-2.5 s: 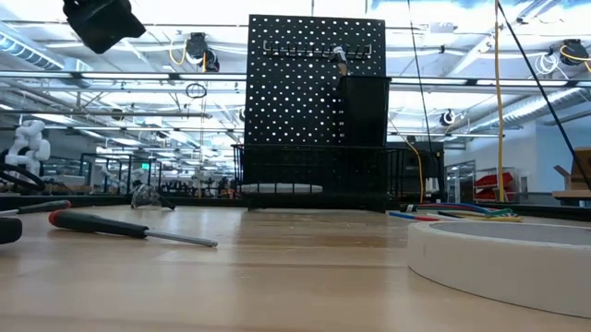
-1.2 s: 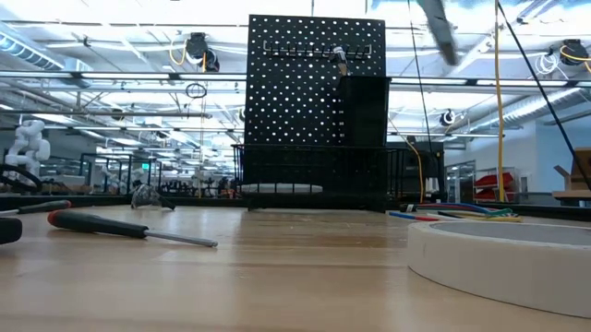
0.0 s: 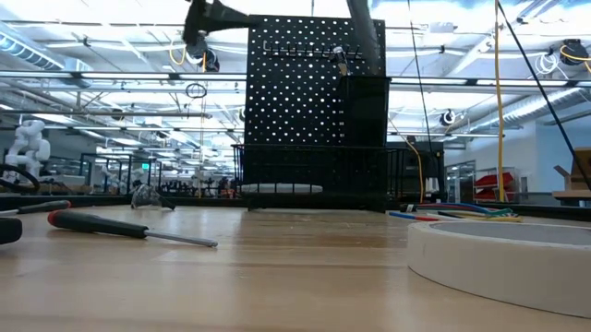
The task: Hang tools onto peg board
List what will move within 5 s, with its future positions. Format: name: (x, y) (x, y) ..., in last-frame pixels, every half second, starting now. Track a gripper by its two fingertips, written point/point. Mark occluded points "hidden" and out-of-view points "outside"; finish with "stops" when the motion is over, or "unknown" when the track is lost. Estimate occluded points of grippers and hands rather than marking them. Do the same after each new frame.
gray utility knife: (363, 23) (332, 61) (302, 99) (280, 130) (294, 136) (302, 180) (303, 184) stops
robot's left gripper: (262, 21)/outside (217, 49)/(231, 21) (190, 46)/(201, 20) (190, 46)/(202, 19) (191, 45)/(202, 16) (191, 45)/(201, 17) (191, 46)/(196, 20) (196, 55)/(184, 25) (202, 35)/outside (190, 31)/outside (192, 31)/outside
robot's right gripper: outside (280, 31)/(284, 35) (253, 91)/(258, 89) (269, 125)/(272, 121) (281, 132)/(284, 128) (270, 129)/(283, 119) (264, 35)/(282, 59) outside/(387, 30) (533, 13)/(541, 100) outside outside

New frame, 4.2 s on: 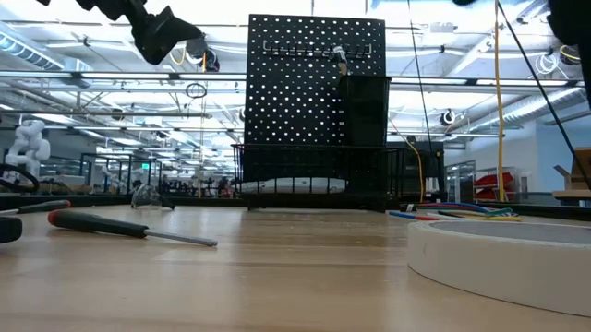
yellow and black tape measure: hidden hidden hidden hidden hidden (571, 2) (406, 10) (293, 20) (265, 16) (259, 13) (259, 15)
robot's left gripper: (198, 33)/outside (185, 38)/outside (198, 17)/outside (198, 19)/outside (199, 23)/outside (204, 24)/outside outside outside (262, 19)/outside stops
robot's right gripper: (550, 52)/outside outside outside outside outside outside outside/(445, 26) (274, 3)/(291, 34) outside/(272, 26) outside/(268, 29) outside/(269, 31)

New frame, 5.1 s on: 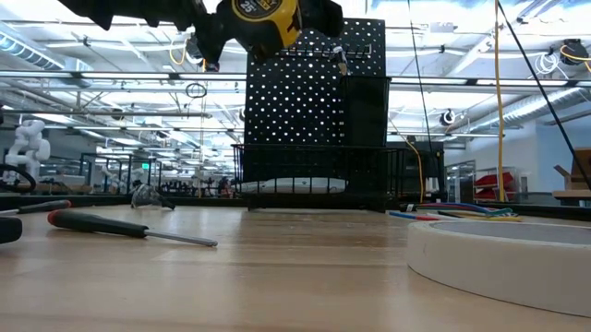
yellow and black tape measure: (260, 16) (268, 66) (260, 70) (270, 106) (274, 124) (275, 129) (276, 130) (276, 130) (277, 128) (281, 126) (281, 103)
robot's left gripper: (262, 23)/outside (263, 59)/(265, 41) (251, 69)/(253, 52) (265, 105)/(268, 87) (267, 120)/(271, 103) (268, 122)/(271, 109) (268, 120)/(272, 113) (269, 119)/(272, 113) (270, 112)/(271, 104) (272, 118)/(271, 96) (245, 102)/(246, 79)
robot's right gripper: (257, 1)/(271, 32) (325, 22)/(346, 42) (337, 48)/(358, 70) (315, 50)/(336, 71) (313, 55)/(331, 73) (299, 82)/(311, 92) (291, 97)/(298, 107) (281, 111)/(289, 116) (281, 110)/(286, 114) (282, 106)/(288, 111) (285, 71)/(291, 78)

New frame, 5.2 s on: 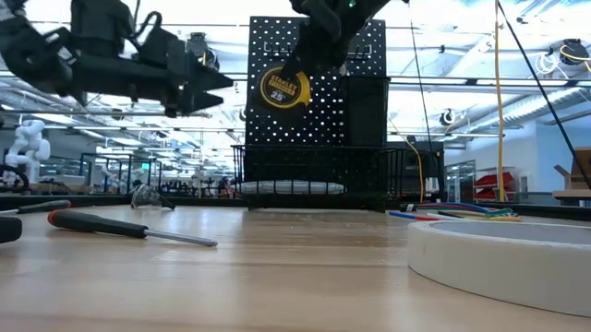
yellow and black tape measure: (282, 94) (281, 117) (281, 140) (281, 159) stops
roll of masking tape: (526, 263) (526, 263) (526, 263) (526, 263) (526, 263) (526, 263) (526, 263) (526, 263) (512, 233) (442, 158) (324, 84)
robot's left gripper: (225, 100)/(234, 83) (208, 78)/(219, 60) (208, 87)/(219, 70) (208, 87)/(220, 71) (218, 66)/(217, 38) (215, 62)/(192, 16) (211, 54)/(183, 5) (210, 53)/(179, 2) (205, 75)/(176, 27) (206, 81)/(186, 28) (219, 54)/outside
robot's right gripper: (283, 74)/(289, 80) (278, 112)/(284, 110) (280, 137)/(283, 133) (273, 129)/(281, 122) (277, 26)/(295, 56) outside/(323, 45) outside/(409, 50) (516, 142)/(508, 163) (556, 276)/(532, 255) (413, 121)/(416, 122) (316, 53)/(319, 52)

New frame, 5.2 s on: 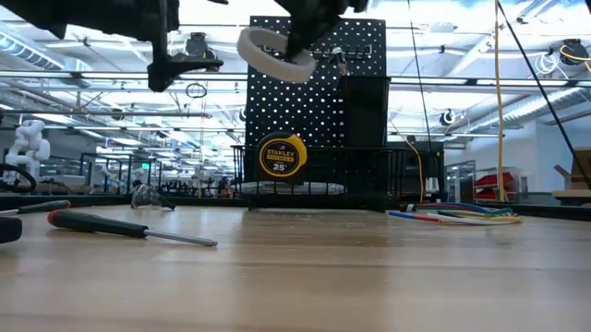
roll of masking tape: (276, 54) (265, 59) (257, 63) (258, 70) (262, 59) (278, 5) (294, 2) (299, 0) (338, 38) (357, 94) (364, 126)
robot's left gripper: (224, 62)/(228, 3) (235, 83)/(243, 28) (240, 80)/(247, 43) (242, 68)/(244, 59) (244, 61)/(245, 53) outside outside outside (267, 33)/(265, 20) (245, 49)/(244, 34) (241, 39)/(241, 24)
robot's right gripper: (294, 54)/(296, 53) (274, 58)/(277, 58) (277, 66)/(279, 65) (276, 71)/(279, 71) outside outside outside outside (344, 13)/(343, 16) (352, 95)/(352, 94) (369, 113)/(369, 112)

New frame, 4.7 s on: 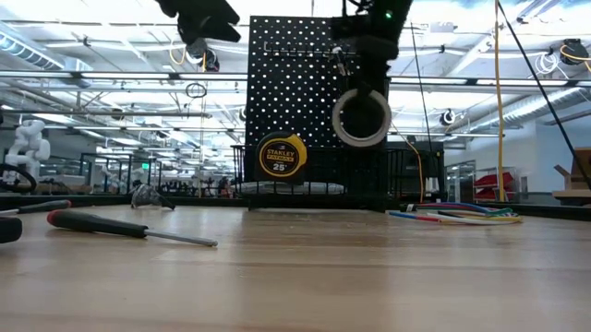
roll of masking tape: (362, 118) (366, 132) (368, 161) (368, 168) stops
robot's left gripper: (240, 40)/(239, 23) (242, 37)/(243, 22) (243, 36)/(245, 19) (239, 38)/(240, 20) (187, 63)/(181, 42) (137, 101)/(106, 79) (88, 156)/(23, 140) (52, 121)/(40, 67) outside outside outside
robot's right gripper: (359, 101)/(360, 100) (364, 116)/(364, 114) (374, 122)/(374, 119) (375, 111)/(377, 106) (361, 37)/(364, 49) (372, 17)/(374, 44) (378, 26)/(381, 56) (370, 47)/(366, 70) (377, 58)/(365, 74) (396, 58)/(389, 80) (398, 49)/(392, 75)

